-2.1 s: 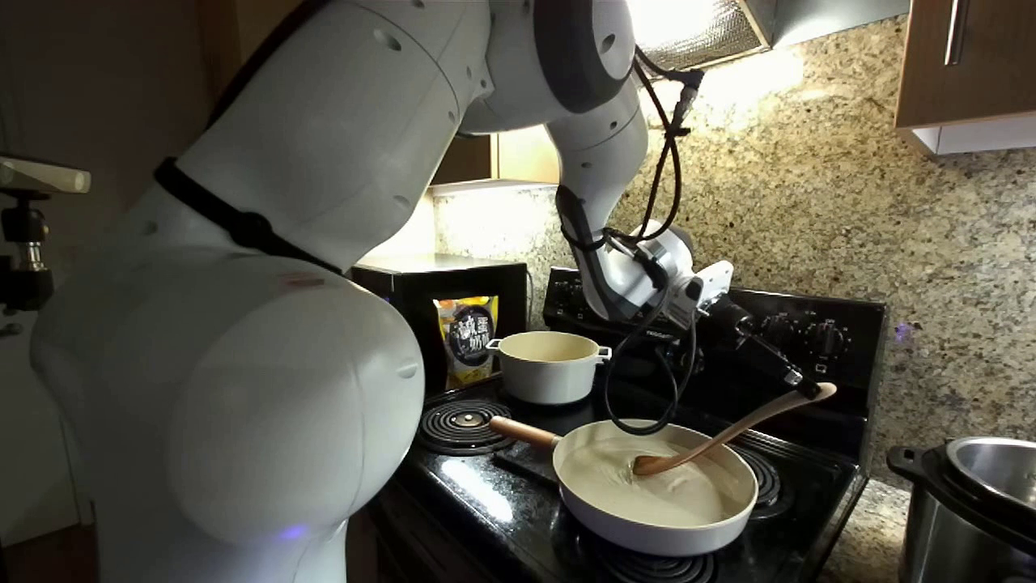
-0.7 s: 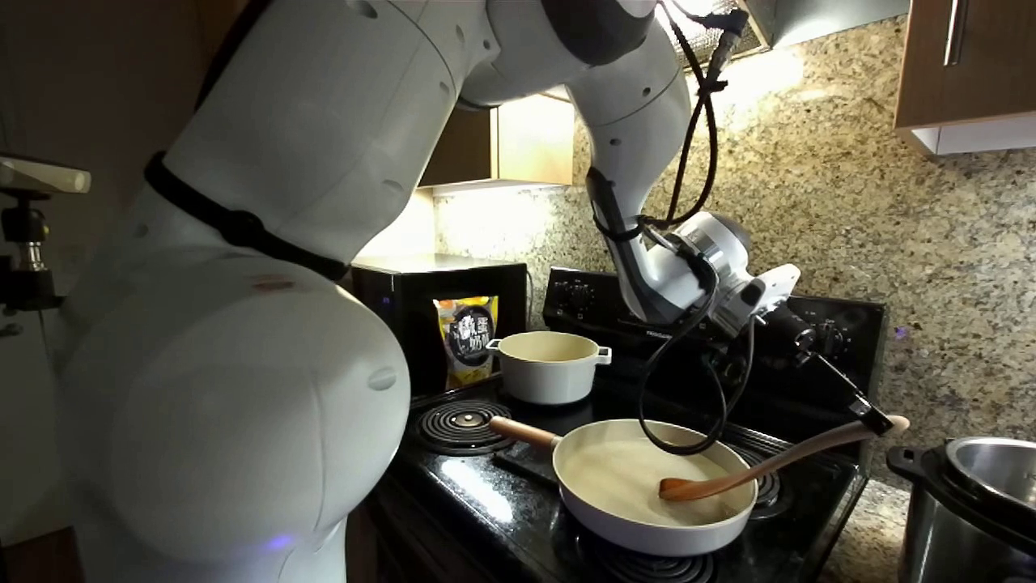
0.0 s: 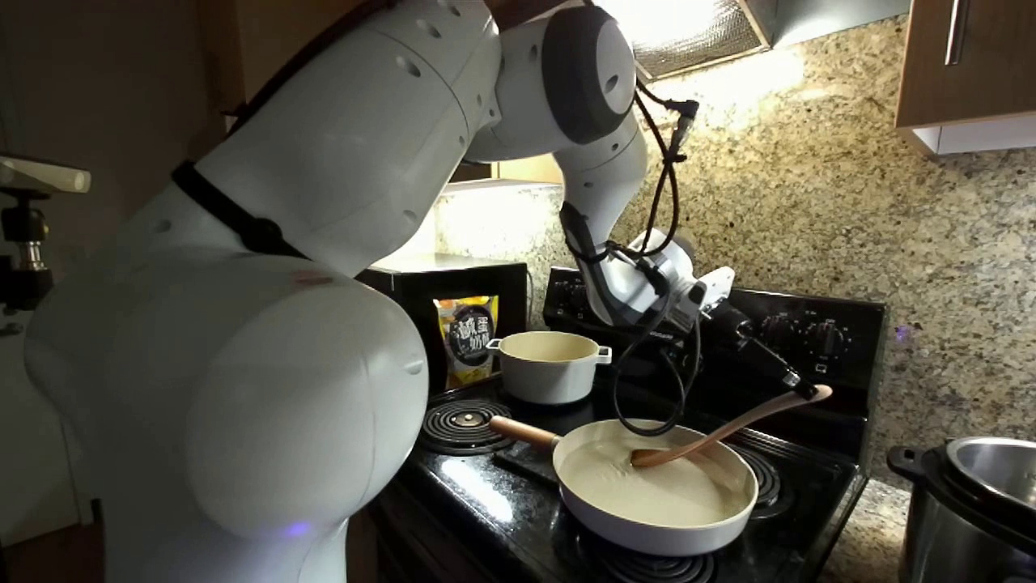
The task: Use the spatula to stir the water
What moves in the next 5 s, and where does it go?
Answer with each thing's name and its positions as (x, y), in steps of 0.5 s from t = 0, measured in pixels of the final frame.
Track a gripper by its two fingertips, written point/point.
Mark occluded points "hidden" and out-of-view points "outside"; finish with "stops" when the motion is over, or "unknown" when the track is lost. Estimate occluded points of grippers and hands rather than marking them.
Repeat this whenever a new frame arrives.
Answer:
wooden spatula: (722, 432) (705, 437) (722, 453) (731, 460) (706, 453) (694, 450) (716, 459) (747, 458) (758, 446) (729, 447) (700, 448)
gripper: (817, 395)/(820, 397) (800, 399)/(802, 401) (822, 434)/(826, 436) (835, 436)/(840, 437) (809, 423)/(812, 424) (786, 424)/(788, 424) (821, 435)/(823, 435) (873, 434)/(872, 436) (870, 409)/(869, 410) (808, 404)/(808, 405) (781, 408)/(781, 409)

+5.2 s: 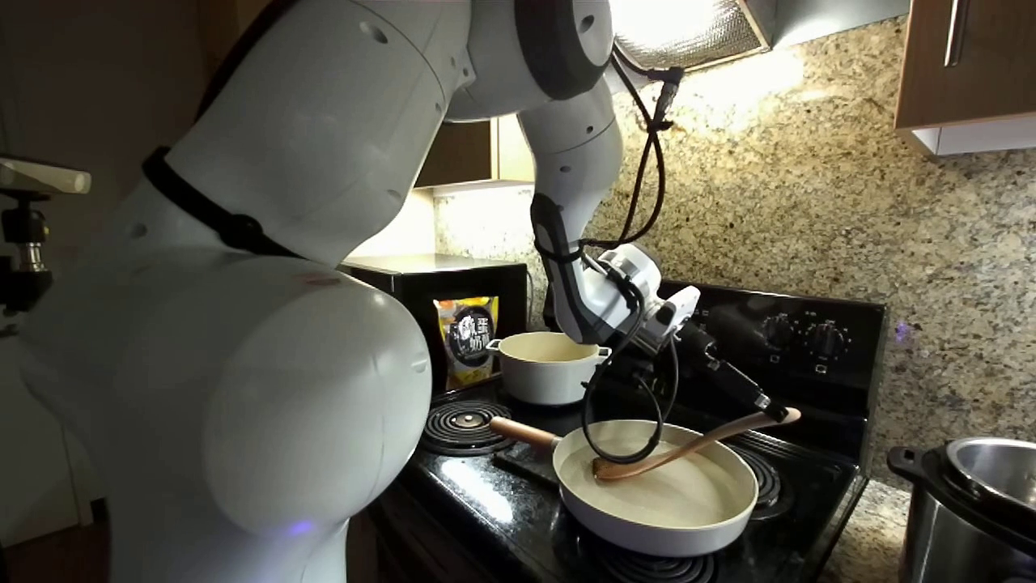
wooden spatula: (688, 449) (707, 444) (727, 440) (723, 434) (695, 435) (696, 446) (723, 449) (730, 441) (705, 436) (695, 446) (746, 450)
gripper: (786, 416)/(786, 416) (827, 431)/(828, 432) (855, 405)/(859, 406) (814, 391)/(818, 391) (787, 392)/(789, 392) (791, 420)/(794, 421) (825, 412)/(829, 412) (835, 395)/(840, 394) (783, 396)/(785, 396) (790, 413)/(793, 414) (848, 407)/(852, 408)

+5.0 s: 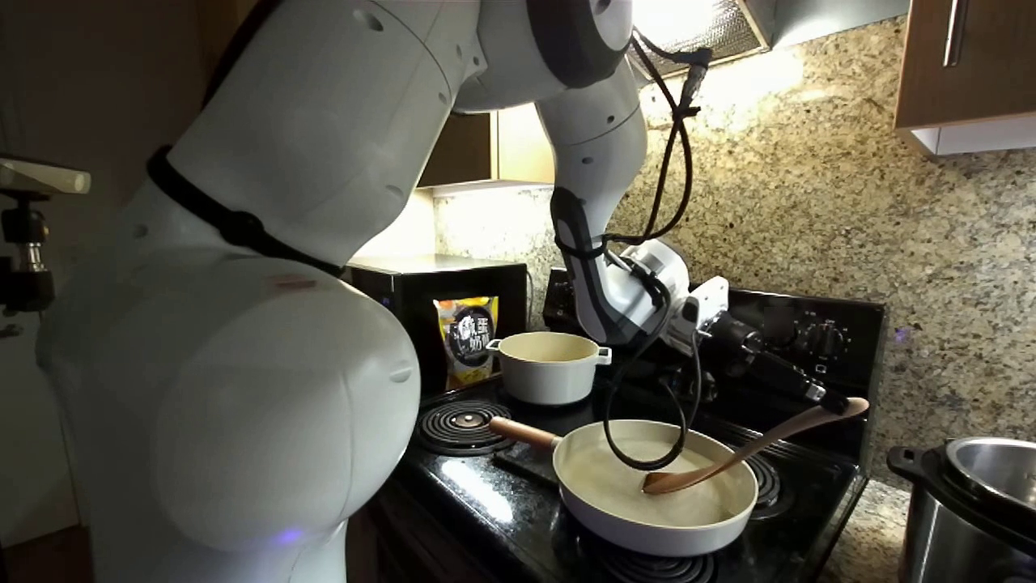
wooden spatula: (746, 450) (750, 434) (711, 436) (721, 440) (732, 444) (740, 448) (715, 441) (713, 448) (714, 457) (705, 447) (696, 436)
gripper: (848, 407)/(852, 408) (851, 388)/(855, 389) (806, 395)/(809, 397) (798, 417)/(801, 419) (830, 415)/(833, 418) (844, 403)/(848, 405) (813, 399)/(816, 401) (800, 415)/(803, 417) (817, 424)/(820, 427) (828, 398)/(832, 401) (799, 388)/(803, 390)

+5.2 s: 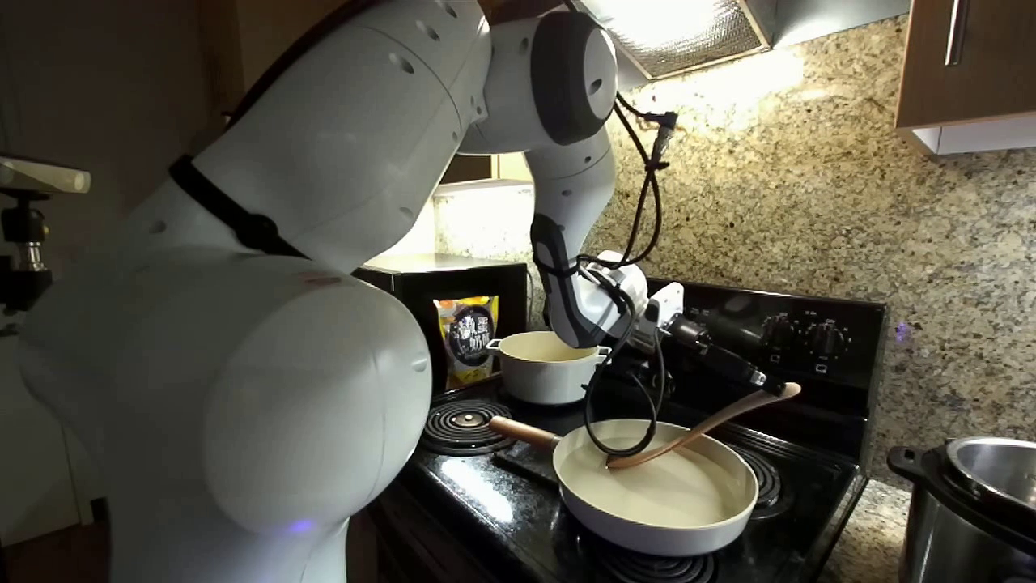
wooden spatula: (693, 432) (697, 444) (730, 454) (734, 454) (713, 450) (702, 449) (730, 453) (723, 446) (715, 442) (724, 441) (732, 441)
gripper: (785, 389)/(788, 391) (788, 407)/(792, 409) (840, 421)/(844, 425) (842, 404)/(845, 408) (797, 401)/(800, 405) (802, 418)/(804, 422) (843, 418)/(844, 421) (831, 395)/(832, 399) (799, 408)/(800, 413) (829, 427)/(830, 432) (838, 399)/(839, 403)

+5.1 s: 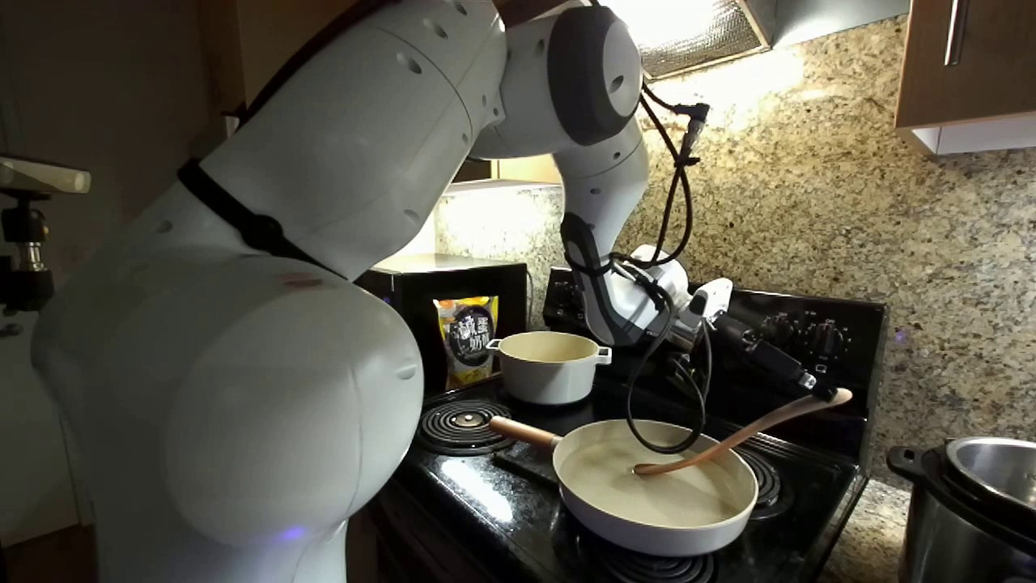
wooden spatula: (733, 441) (709, 434) (700, 442) (713, 447) (728, 450) (714, 468) (689, 479) (665, 479) stops
gripper: (836, 396)/(838, 400) (806, 390)/(807, 395) (798, 398)/(797, 402) (822, 407)/(819, 411) (837, 409)/(834, 413) (838, 424)/(833, 427) (825, 419)/(811, 426) (810, 390)/(784, 401) (783, 367)/(748, 375) (753, 366)/(706, 370) (704, 386)/(655, 386)

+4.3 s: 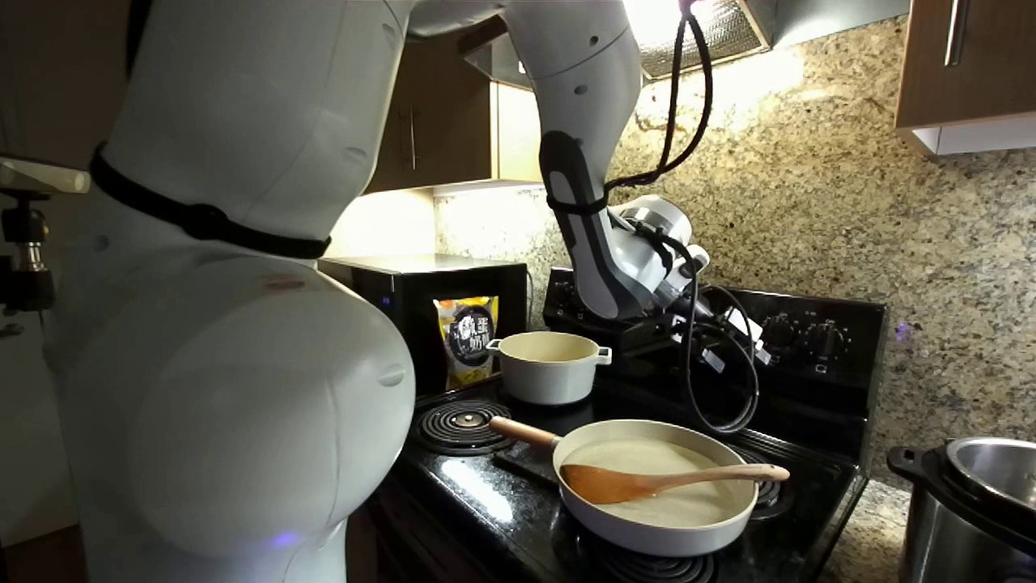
gripper: (766, 361)/(725, 368) (733, 373)/(683, 374) (672, 387)/(624, 384) (691, 333)/(637, 341) (684, 305)/(629, 317) (671, 331)/(617, 336) (658, 353)/(605, 350) (657, 344)/(604, 338) (636, 341)/(584, 334) (615, 350)/(564, 335) (613, 356)/(560, 340)

